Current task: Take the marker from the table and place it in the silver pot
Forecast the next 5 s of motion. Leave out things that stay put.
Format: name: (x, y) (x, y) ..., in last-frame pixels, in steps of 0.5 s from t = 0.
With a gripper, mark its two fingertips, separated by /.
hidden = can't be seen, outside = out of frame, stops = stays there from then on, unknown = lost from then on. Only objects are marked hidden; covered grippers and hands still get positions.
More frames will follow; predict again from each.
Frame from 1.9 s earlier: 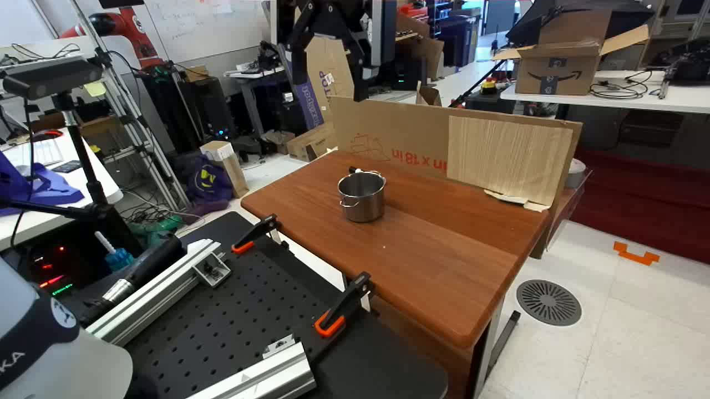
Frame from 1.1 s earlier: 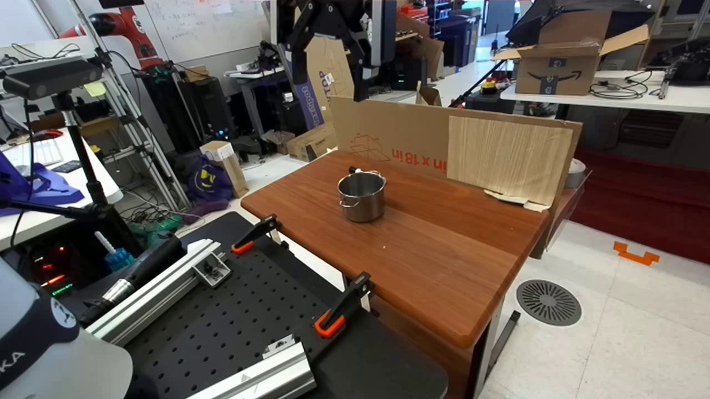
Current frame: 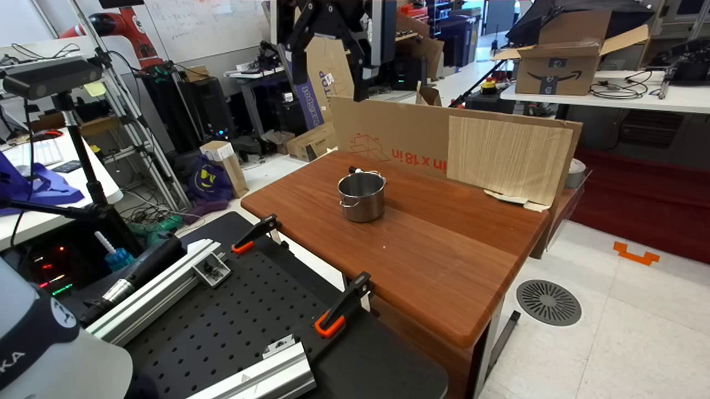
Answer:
gripper: (359, 100)/(303, 86) (359, 100)/(303, 86) (359, 100)/(303, 86) (359, 100)/(303, 86) (358, 98)/(303, 85) (374, 92)/(323, 100) (399, 105)/(354, 124) (393, 113)/(356, 135) (377, 132)/(346, 151) (374, 147)/(347, 164) (371, 159)/(346, 175)

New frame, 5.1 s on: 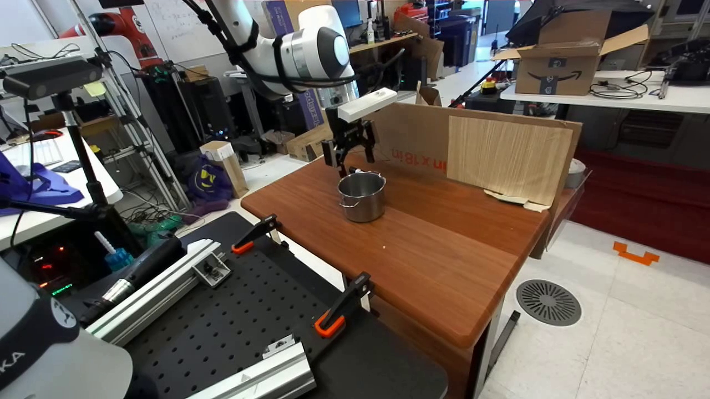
black and white marker: (362, 174) (362, 174) (362, 174) (363, 165) (364, 156) (362, 161) (356, 159) (351, 155) (349, 155) (348, 162) (350, 170)
gripper: (371, 162)/(346, 177) (371, 173)/(353, 184) (366, 175)/(361, 178) (361, 167)/(357, 170) (359, 153)/(354, 156) (357, 158)/(352, 162) (351, 152)/(346, 156) (344, 148)/(339, 153) (343, 145)/(338, 150) (342, 152)/(335, 157) (345, 157)/(339, 162)

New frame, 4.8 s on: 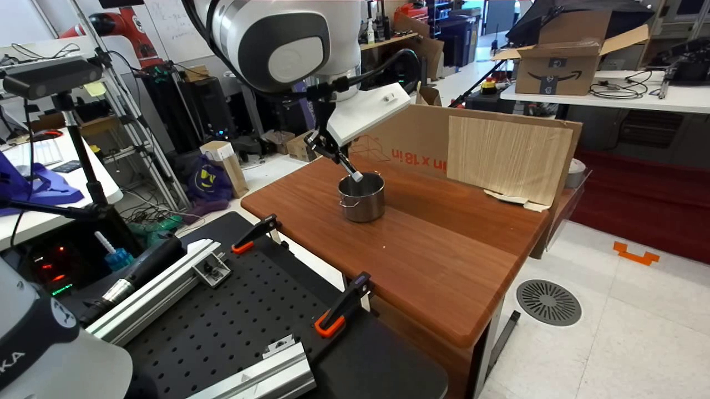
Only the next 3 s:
black and white marker: (348, 167) (353, 173) (357, 176) (360, 178) (364, 180) (358, 187) (356, 186)
gripper: (343, 156)/(337, 161) (348, 160)/(340, 164) (354, 171)/(346, 175) (357, 170)/(350, 174) (360, 171)/(353, 175) (369, 168)/(348, 180) (374, 160)/(342, 178)

